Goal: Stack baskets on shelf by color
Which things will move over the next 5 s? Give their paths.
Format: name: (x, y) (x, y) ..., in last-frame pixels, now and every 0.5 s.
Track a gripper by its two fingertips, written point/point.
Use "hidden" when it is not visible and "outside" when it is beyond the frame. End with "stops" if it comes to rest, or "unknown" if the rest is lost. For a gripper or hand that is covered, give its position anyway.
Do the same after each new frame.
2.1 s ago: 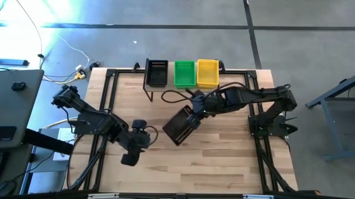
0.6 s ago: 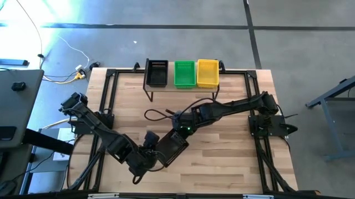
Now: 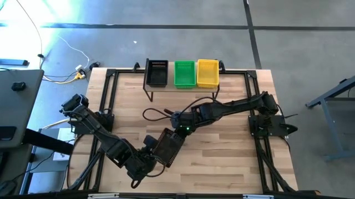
black plastic basket: (167, 148) (164, 149) (163, 146) (159, 117) (150, 79) (153, 71) (155, 70) stops
robot's left gripper: (155, 157)/(154, 158) (154, 158)/(154, 158) (153, 155)/(153, 155) (151, 130)/(151, 130) (140, 89)/(140, 89) (146, 82)/(146, 82) (150, 80)/(150, 80) (149, 78)/(149, 78) (152, 75)/(152, 77) (150, 75)/(151, 80) (156, 74)/(157, 79)
robot's right gripper: (176, 136)/(177, 135) (177, 135)/(179, 131) (179, 127)/(181, 123) (188, 108)/(190, 104) (193, 93)/(195, 89) (192, 85)/(194, 82) stops

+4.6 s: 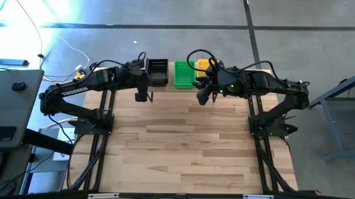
robot's left gripper: (152, 76)/(153, 81) (156, 75)/(157, 80) (157, 76)/(157, 81) (156, 74)/(157, 78) (154, 71)/(155, 75) (151, 88)/(152, 93) (143, 99)/(144, 103) (138, 105)/(139, 108) stops
robot's right gripper: (192, 83)/(195, 80) (192, 83)/(195, 79) (192, 83)/(195, 79) (193, 83)/(196, 80) (194, 84)/(197, 80) (199, 82)/(202, 78) (199, 78)/(202, 74) (202, 76)/(204, 72) (219, 77)/(221, 73) (223, 93)/(225, 89) (222, 107)/(223, 104)

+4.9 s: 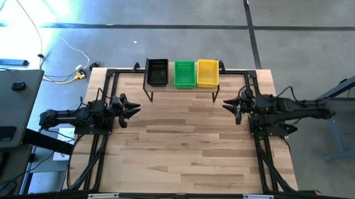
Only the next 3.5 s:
robot's right gripper: (222, 105)/(223, 102) (223, 113)/(223, 110) stops

